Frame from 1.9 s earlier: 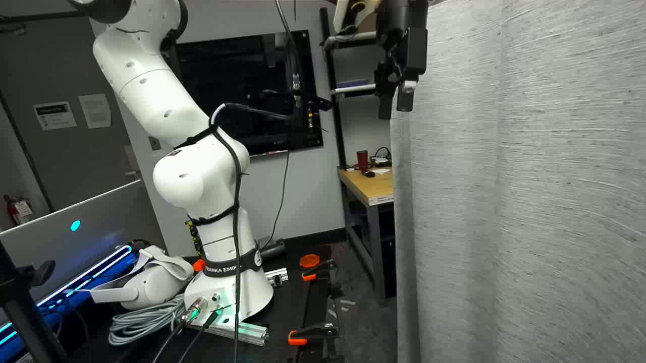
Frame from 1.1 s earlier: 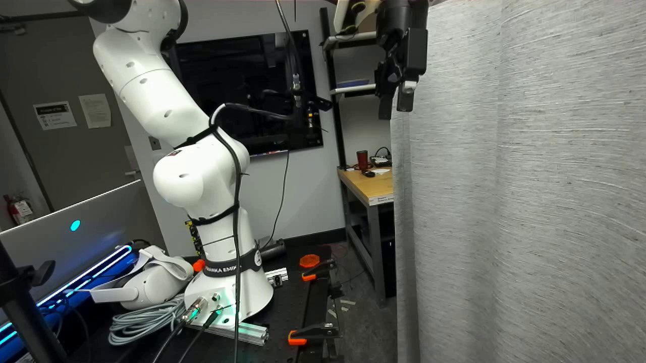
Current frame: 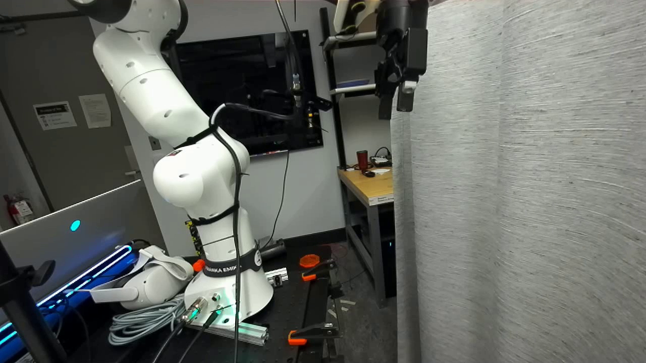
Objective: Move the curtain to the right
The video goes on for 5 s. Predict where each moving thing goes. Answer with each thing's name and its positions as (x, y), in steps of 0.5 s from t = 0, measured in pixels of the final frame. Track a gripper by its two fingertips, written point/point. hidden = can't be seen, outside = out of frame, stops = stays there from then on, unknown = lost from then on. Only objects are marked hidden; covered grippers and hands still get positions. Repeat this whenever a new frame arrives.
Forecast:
gripper: (405, 110)/(386, 119) (405, 110)/(386, 119) (405, 110)/(386, 119) (422, 107)/(398, 118) (425, 104)/(397, 116) (418, 102)/(390, 111) (418, 103)/(389, 112) (417, 95)/(388, 106) (437, 72)/(410, 85) (450, 37)/(425, 53) (451, 10)/(428, 25)

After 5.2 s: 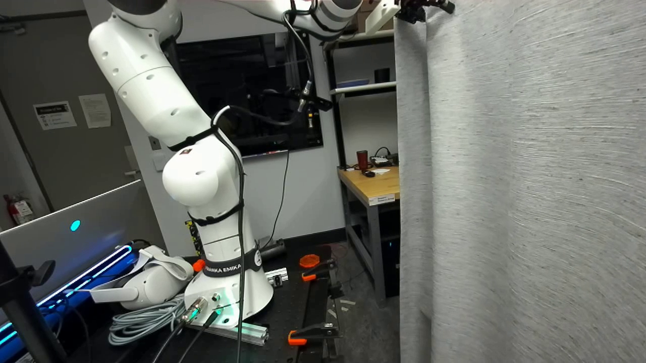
grey curtain: (525, 181) (529, 182) (533, 182) (556, 183) (580, 182) (585, 181) (597, 191) (599, 189) (589, 194) (589, 208) (616, 210)
gripper: (451, 9)/(434, 21) (455, 10)/(451, 13) outside outside outside outside outside outside outside outside outside

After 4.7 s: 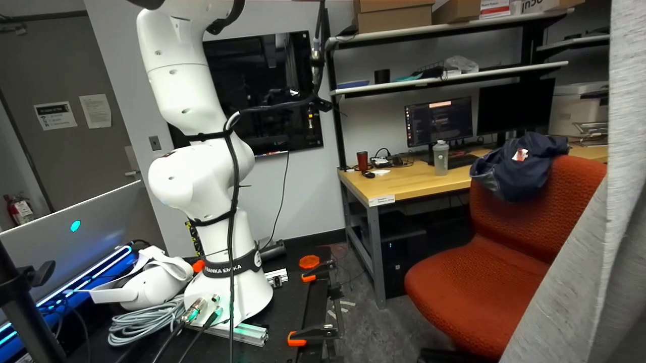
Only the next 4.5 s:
grey curtain: (609, 229) (621, 195) (613, 191) (583, 183) (555, 181) (542, 184) stops
gripper: outside outside outside outside outside outside (475, 65)/(466, 63) (449, 70)/(435, 69) (424, 70)/(411, 73) (419, 72)/(405, 75)

